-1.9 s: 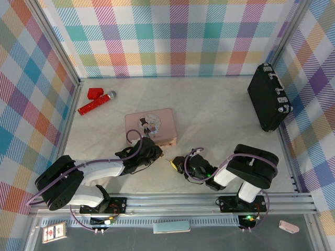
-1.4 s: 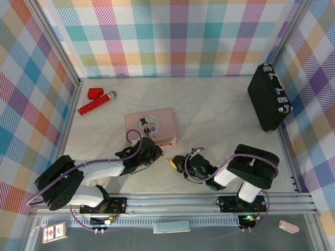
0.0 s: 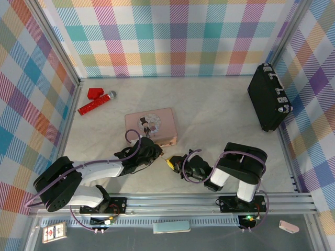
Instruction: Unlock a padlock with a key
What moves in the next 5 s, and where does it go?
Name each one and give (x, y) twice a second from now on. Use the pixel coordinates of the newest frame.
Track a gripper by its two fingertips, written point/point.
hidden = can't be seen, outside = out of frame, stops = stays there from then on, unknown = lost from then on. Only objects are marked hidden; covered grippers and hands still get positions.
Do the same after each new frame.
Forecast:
robot's left gripper: (160, 148)/(161, 147) (160, 147)/(161, 146) (160, 148)/(161, 147) (160, 150)/(161, 149) (160, 150)/(161, 149) (160, 150)/(161, 149) (161, 151)/(162, 150) (161, 151)/(162, 150) (161, 151)/(163, 150) (163, 151)/(164, 150) (165, 152)/(166, 151)

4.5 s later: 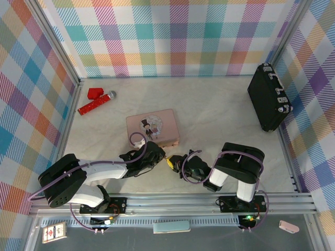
robot's right gripper: (168, 157)/(168, 157) (169, 158)/(169, 158) (172, 156)/(173, 161) (195, 145)/(201, 148) (186, 157)/(194, 152) (179, 162)/(185, 154) (171, 164)/(175, 157) (169, 162)/(171, 158) stops

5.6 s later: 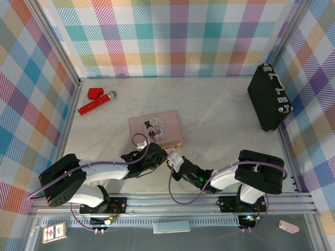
small metal key: (168, 161) (169, 161) (171, 160) (171, 160) (172, 159) (173, 159) (175, 159) hidden hidden hidden hidden
robot's left gripper: (166, 153)/(167, 152) (167, 153)/(168, 153) (168, 153)/(170, 152) (169, 153)/(174, 149) (163, 151)/(170, 146) (161, 152)/(168, 147) (143, 147)/(153, 142) (125, 139)/(138, 135) (130, 140)/(142, 139) (133, 140)/(145, 139) (135, 141)/(146, 139)
robot's right gripper: (169, 159)/(169, 159) (169, 161)/(169, 161) (171, 159)/(171, 159) (171, 159)/(171, 159) (172, 158)/(172, 158) (175, 158)/(175, 158) (175, 156)/(179, 156) (174, 150)/(179, 148) (167, 151)/(172, 148) (166, 151)/(169, 149) (166, 151)/(166, 151)

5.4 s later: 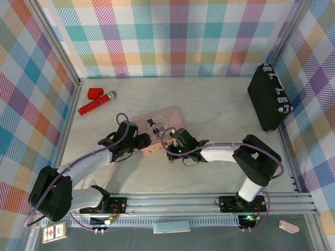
pink tin box: (159, 130) (161, 129) (163, 129) (163, 128) stops
brass padlock: (170, 153) (171, 152) (172, 151) (173, 150) (173, 149) (174, 148) (174, 149) (173, 149) (173, 149) (175, 147) (176, 144)
small metal key: (171, 162) (172, 161) (170, 160) (170, 158) (171, 157) (171, 156) (171, 157) (171, 157) (171, 157) (171, 154) (171, 149)
robot's left gripper: (138, 141)/(148, 138) (143, 142)/(153, 139) (146, 143)/(155, 140) (148, 144)/(157, 140) (148, 144)/(158, 140) (148, 144)/(157, 140) (148, 144)/(157, 140) (147, 144)/(156, 140) (147, 144)/(156, 140) (148, 144)/(157, 140) (150, 144)/(159, 140)
robot's right gripper: (168, 150)/(168, 150) (171, 148)/(171, 148) (173, 147)/(173, 147) (174, 144)/(174, 144) (175, 143)/(175, 143) (174, 143)/(175, 143) (174, 145)/(174, 145) (173, 145)/(174, 146) (174, 145)/(174, 145) (175, 143)/(175, 143) (178, 139)/(178, 139)

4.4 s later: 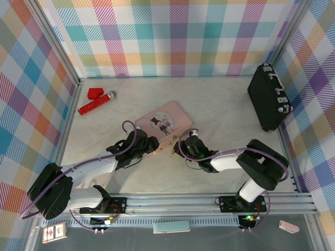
brass padlock: (174, 148) (175, 145) (180, 142) (188, 140) (200, 149) (204, 161) (205, 165) (204, 167) stops
small metal key: (171, 155) (171, 150) (173, 147) hidden hidden (208, 172) (207, 173) stops
robot's left gripper: (148, 144)/(157, 140) (150, 144)/(159, 140) (150, 144)/(159, 140) (148, 144)/(158, 140) (134, 145)/(145, 141) (113, 146)/(127, 141) (104, 148)/(120, 144) (104, 149)/(120, 144) (103, 148)/(119, 144) (92, 134)/(113, 128) (87, 131)/(108, 124)
robot's right gripper: (176, 143)/(176, 143) (177, 140)/(177, 140) (181, 137)/(181, 137) (187, 133)/(188, 133) (202, 144)/(202, 144) (206, 157)/(206, 157) (203, 162)/(203, 162) (201, 163)/(202, 163) (200, 156)/(207, 155) (210, 130)/(229, 128) (215, 128)/(237, 125)

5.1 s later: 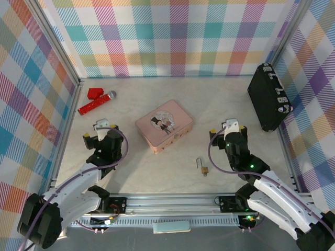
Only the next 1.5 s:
robot's left gripper: (87, 133)/(107, 126) (98, 131)/(117, 128) (106, 126)/(124, 125) (105, 123)/(123, 121)
robot's right gripper: (217, 128)/(238, 126) (221, 131)/(240, 131) (218, 123)/(237, 120) (223, 121)/(240, 121)

